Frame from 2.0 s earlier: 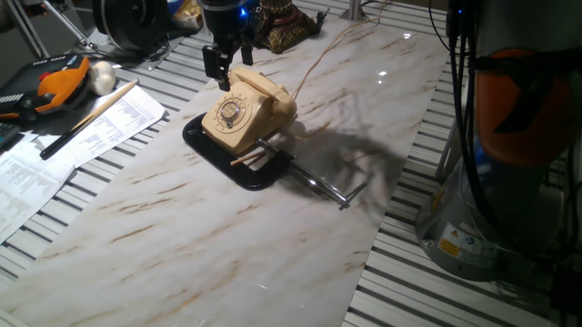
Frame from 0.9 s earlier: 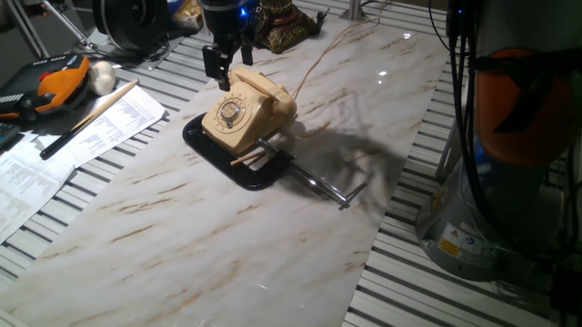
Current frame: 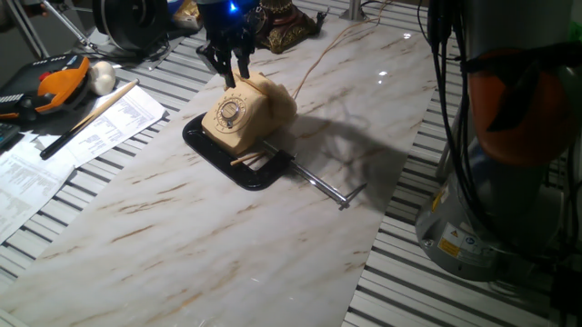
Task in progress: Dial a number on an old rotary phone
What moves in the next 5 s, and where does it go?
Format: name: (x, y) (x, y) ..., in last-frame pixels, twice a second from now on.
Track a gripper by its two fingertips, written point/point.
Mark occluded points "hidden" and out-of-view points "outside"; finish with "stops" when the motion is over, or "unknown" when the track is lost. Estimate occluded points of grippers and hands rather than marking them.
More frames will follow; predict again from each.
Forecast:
gripper: (232, 84)/(244, 77) (238, 81)/(238, 80) (238, 81)/(238, 81) (238, 81)/(238, 81) (238, 81)/(238, 81) (238, 81)/(238, 81) (238, 81)/(238, 81) (238, 81)/(238, 81) (236, 81)/(240, 80) (233, 92)/(238, 91) (227, 106)/(232, 106)

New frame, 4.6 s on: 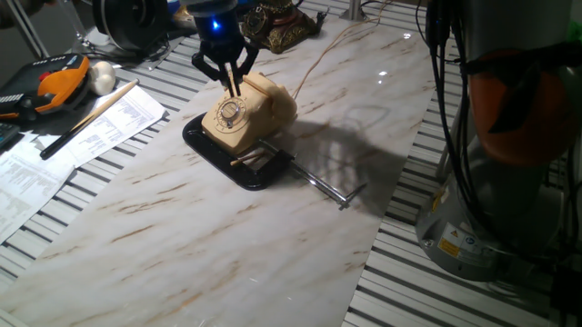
gripper: (233, 92)/(238, 91) (227, 106)/(232, 106) (218, 115)/(231, 115) (216, 126)/(228, 127) (215, 130)/(228, 131) (215, 130)/(228, 131) (215, 130)/(227, 131) (214, 130)/(225, 133) (215, 139)/(225, 143) (217, 144)/(228, 148) (219, 145)/(236, 152)

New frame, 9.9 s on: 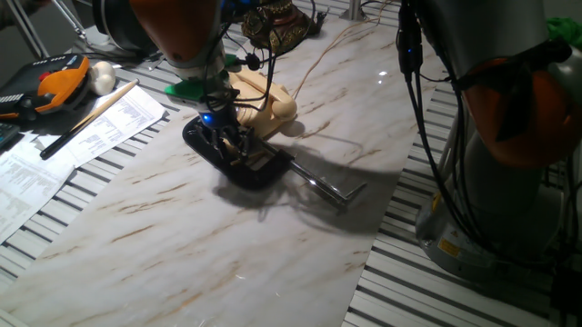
small wooden stick: (247, 157) (247, 157) (247, 157) (247, 157) (247, 157) (248, 158) (250, 159) (252, 159) (252, 157) (256, 151) (259, 147)
gripper: (226, 154)/(242, 159) (225, 154)/(243, 159) (227, 155)/(245, 160) (228, 155)/(245, 161) (230, 159)/(247, 165) (231, 160)/(248, 166) (237, 161)/(246, 165) (241, 163)/(244, 164) (242, 161)/(245, 162) (245, 156)/(248, 157) (249, 152)/(252, 153)

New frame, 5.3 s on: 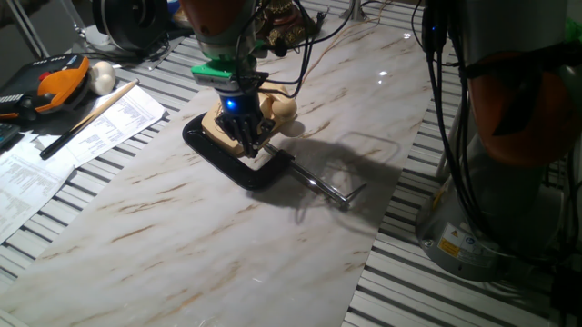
small wooden stick: (259, 147) (259, 148) (259, 149) (258, 142) (261, 128) (266, 115) (266, 114) (266, 114) (262, 111) (248, 105) (237, 102)
gripper: (249, 153)/(253, 153) (249, 153)/(252, 153) (249, 153)/(252, 153) (250, 152)/(253, 153) (252, 134)/(255, 134) (257, 119)/(260, 119) (257, 120)/(261, 120) (257, 119)/(261, 120) (256, 118)/(259, 119) (237, 111)/(241, 111) (227, 106)/(230, 106)

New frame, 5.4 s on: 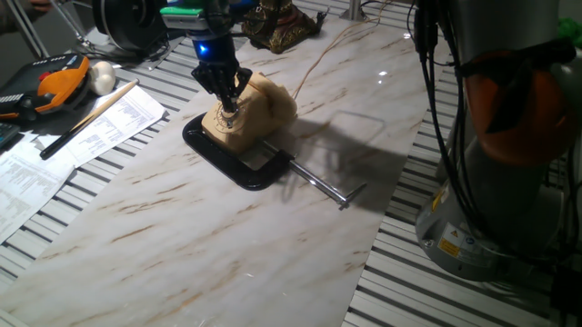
small wooden stick: (237, 103) (237, 102) (236, 100) (227, 94) (222, 92) stops
gripper: (229, 108)/(232, 108) (229, 108)/(232, 109) (227, 106)/(231, 107) (218, 98)/(221, 99) (213, 97)/(216, 98) stops

